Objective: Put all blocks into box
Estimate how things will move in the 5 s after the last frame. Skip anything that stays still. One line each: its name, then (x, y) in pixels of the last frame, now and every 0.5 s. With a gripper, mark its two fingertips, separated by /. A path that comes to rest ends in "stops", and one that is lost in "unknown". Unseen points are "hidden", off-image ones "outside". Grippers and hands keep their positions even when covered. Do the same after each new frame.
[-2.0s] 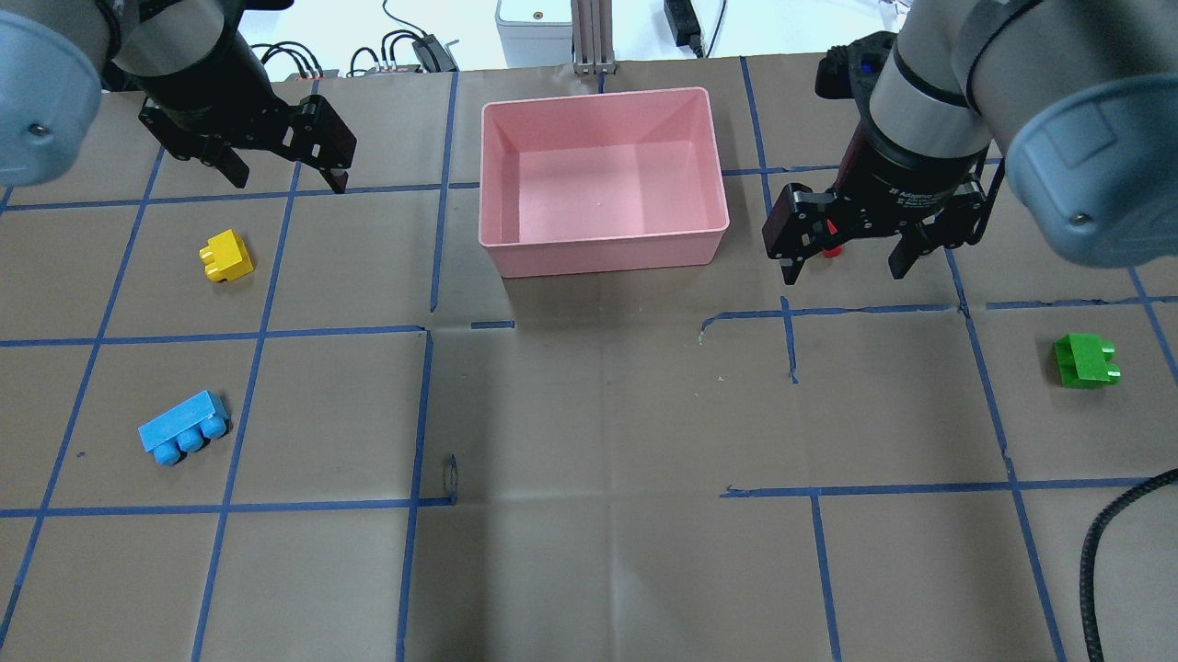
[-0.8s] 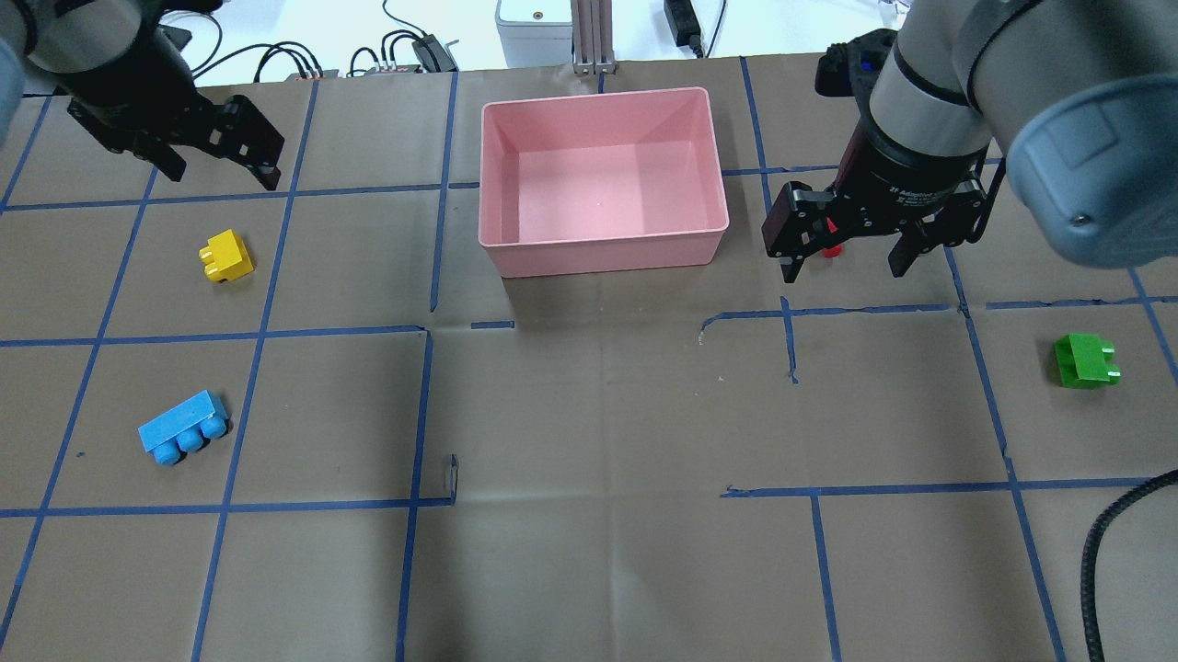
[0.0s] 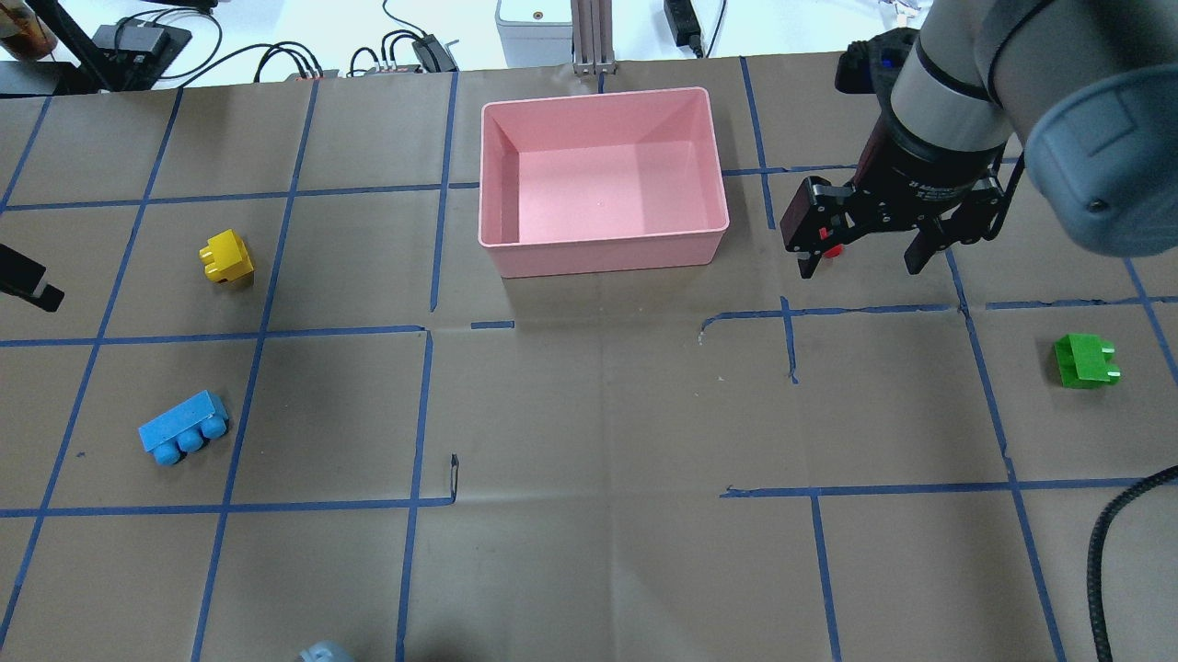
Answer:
long blue block: (184, 427) (184, 427) (184, 427) (184, 427) (184, 427) (184, 427) (184, 427) (184, 427) (179, 423) (119, 368) (72, 254)
green block: (1086, 360) (1086, 360) (1086, 360) (1086, 360) (1086, 360) (1086, 360) (1086, 360) (1086, 360) (1091, 360) (1126, 318) (984, 162)
robot's left gripper: outside/(63, 300) (15, 335)/(85, 345) (49, 318)/(93, 358) (102, 325)/(116, 382) (162, 350)/(176, 402) (188, 371)/(205, 422) (192, 393)/(210, 443) (193, 399)/(211, 449) (194, 405)/(207, 438) (125, 346)/(147, 375) (71, 239)/(109, 255)
robot's right gripper: (809, 272)/(906, 269) (947, 266)/(1041, 260) (1127, 280)/outside (1109, 314)/outside (1092, 322)/(1168, 320) (1074, 344)/(1145, 344) (1063, 353)/(1133, 353) (1056, 363)/(1125, 363) (1065, 366)/(1117, 366) (1102, 317)/(1151, 316) (972, 174)/(1018, 157)

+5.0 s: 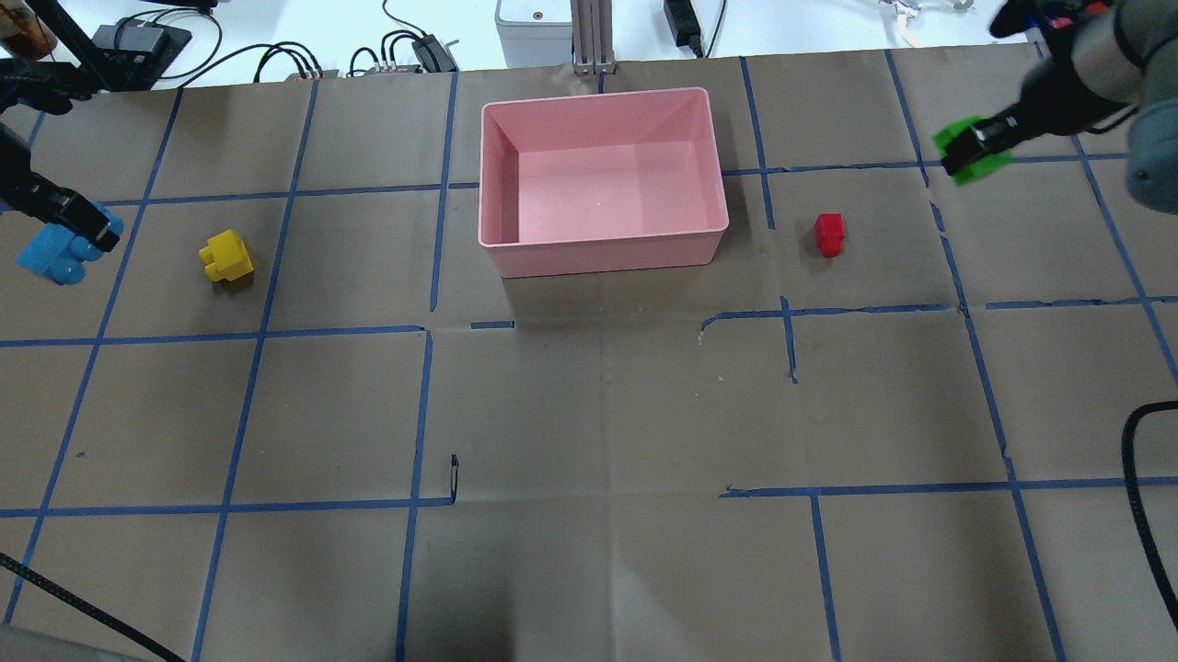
long blue block: (68, 245) (130, 190) (219, 121) (356, 85) (432, 105) (506, 125) (554, 152) (539, 182) stops
green block: (972, 149) (718, 89) (600, 101) (582, 191) (578, 196) stops
robot's left gripper: (73, 233)/(112, 248) (126, 176)/(169, 181) (209, 113)/(253, 112) (337, 82)/(380, 74) (462, 95)/(505, 86) (531, 129)/(571, 121) (524, 126)/(575, 117) (447, 81)/(519, 69) (291, 62)/(367, 53) (131, 83)/(204, 63) (111, 136)/(175, 106)
robot's right gripper: (950, 167)/(995, 149) (698, 104)/(735, 86) (581, 116)/(618, 100) (579, 125)/(633, 103) (737, 105)/(800, 77) (856, 122)/(927, 91) (831, 187)/(900, 171) (812, 223)/(877, 219) (805, 238)/(868, 239) (810, 243)/(859, 244) (827, 228)/(851, 229)

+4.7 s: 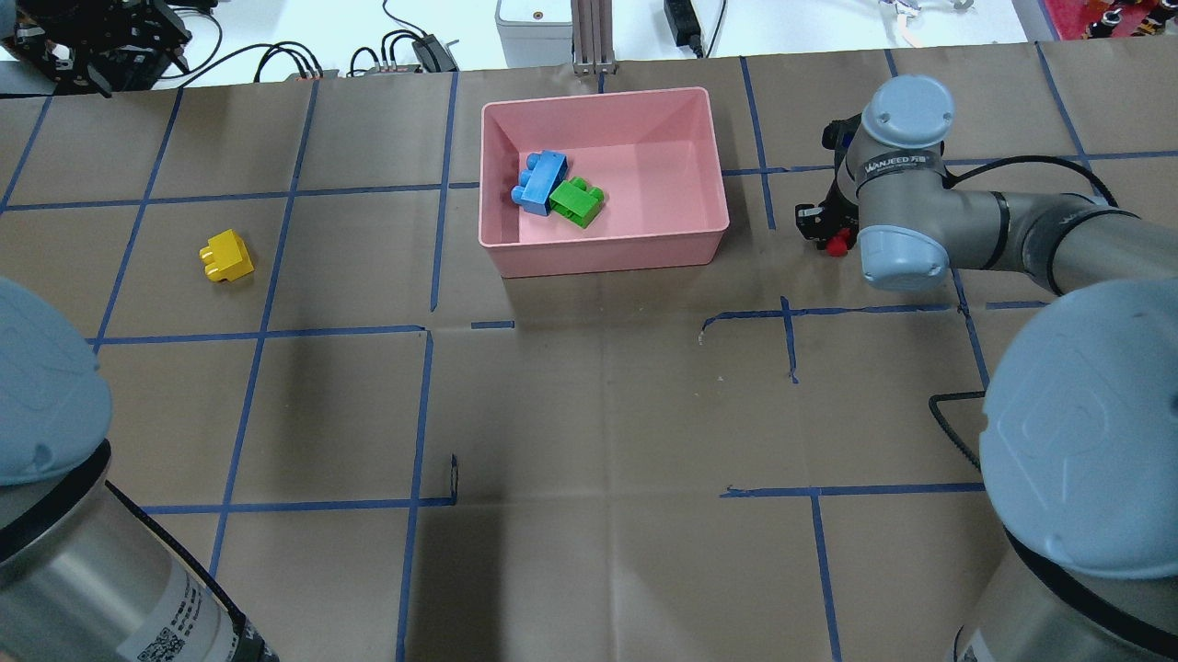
yellow block: (226, 256) (226, 256) (226, 256) (226, 256) (228, 255) (228, 249) (205, 220) (180, 167) (304, 110) (419, 88) (541, 122)
small red block: (836, 235) (848, 203) (776, 130) (637, 107) (584, 118) (606, 156) (676, 222) (686, 217) stops
robot's left gripper: (109, 95)/(179, 71) (130, 174)/(191, 142) (171, 248)/(226, 214) (189, 264)/(242, 231) (204, 271)/(253, 239) (218, 268)/(251, 247) (196, 239)/(231, 216) (162, 183)/(205, 164) (280, 117)/(325, 111) (456, 88)/(498, 90) (532, 123)/(570, 127)
robot's right gripper: (819, 241)/(851, 241) (836, 205)/(861, 204) (772, 119)/(798, 111) (588, 124)/(609, 114) (569, 130)/(589, 120) (569, 181)/(614, 162) (569, 182)/(624, 160) (597, 144)/(661, 122) (701, 177)/(788, 151) (760, 263)/(863, 248) (766, 287)/(870, 272)

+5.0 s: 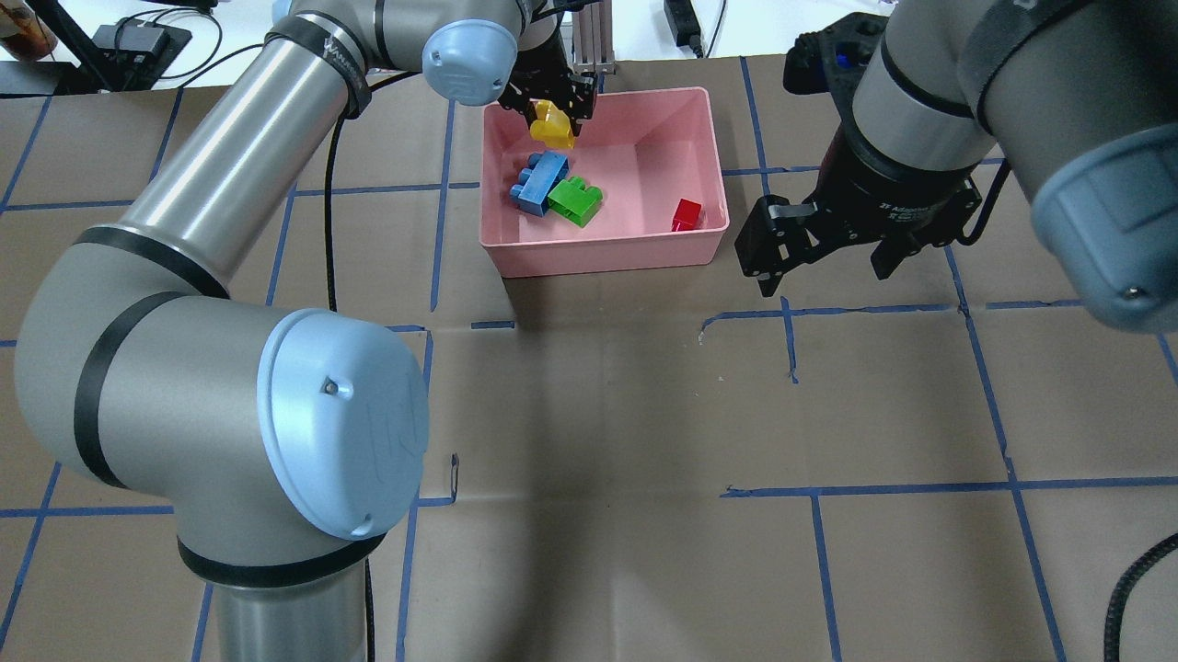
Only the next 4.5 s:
yellow block: (550, 125) (565, 139) (580, 153) stops
robot's left gripper: (533, 125)/(571, 129) (510, 126)/(569, 133) (407, 91)/(479, 94) (298, 161)/(379, 166) (267, 205)/(354, 210) stops
robot's right gripper: (766, 287)/(870, 272) (772, 283)/(877, 267) (783, 269)/(888, 255) (796, 250)/(903, 239) stops

